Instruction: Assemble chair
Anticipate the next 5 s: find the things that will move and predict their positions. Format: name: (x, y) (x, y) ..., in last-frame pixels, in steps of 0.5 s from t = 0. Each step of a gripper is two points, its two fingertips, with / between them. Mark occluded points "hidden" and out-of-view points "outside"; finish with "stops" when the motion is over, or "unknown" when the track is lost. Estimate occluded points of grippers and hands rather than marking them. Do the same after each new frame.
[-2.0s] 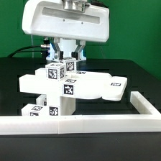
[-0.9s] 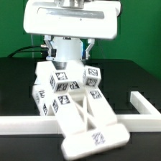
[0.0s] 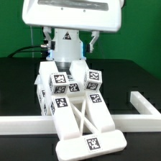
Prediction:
white chair assembly: (75, 106) (76, 106) (76, 105) (76, 104) (73, 98) (70, 93) stops
white tagged cube nut: (93, 80) (93, 79) (92, 77) (91, 75) (84, 72) (76, 68) (75, 68) stops
gripper: (54, 49)/(84, 52) (45, 52)/(76, 55) (44, 57)/(74, 61) (41, 59)/(71, 63) (32, 63)/(61, 67) (28, 65)/(56, 69) (34, 54)/(62, 57) (38, 43)/(67, 44) (45, 47)/(74, 45) (50, 50)/(79, 49) (57, 57)/(86, 57)

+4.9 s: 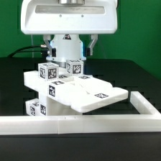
white chair assembly: (69, 92) (69, 92) (69, 92) (68, 92) (68, 92) (67, 92) (65, 92) stops
gripper: (55, 56)/(85, 55) (57, 59)/(86, 59) (59, 62)/(88, 62) (67, 62)/(80, 62) (67, 62)/(80, 62) (67, 62)/(80, 62) (68, 61)/(79, 62) (61, 61)/(87, 62) (59, 62)/(89, 62) (58, 63)/(84, 63) (62, 63)/(82, 62)

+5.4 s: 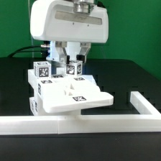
white chair assembly: (64, 93) (64, 93) (58, 92) (50, 91) (47, 91) stops
white tagged cube nut: (74, 69) (74, 69) (72, 69) (70, 69) stops
gripper: (66, 63)/(78, 63) (67, 63)/(77, 63) (64, 62)/(76, 63) (63, 62)/(76, 63) (62, 62)/(77, 63) (56, 60)/(86, 62) (56, 61)/(86, 63) (57, 59)/(87, 57) (54, 62)/(85, 61) (56, 66)/(86, 65) (64, 65)/(77, 65)

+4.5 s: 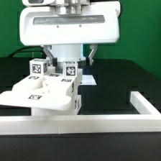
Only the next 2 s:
white chair assembly: (47, 91) (47, 91) (48, 90) (49, 89) (49, 89)
gripper: (56, 66)/(86, 65) (64, 65)/(77, 65) (65, 65)/(77, 66) (66, 65)/(77, 66) (65, 57)/(91, 57)

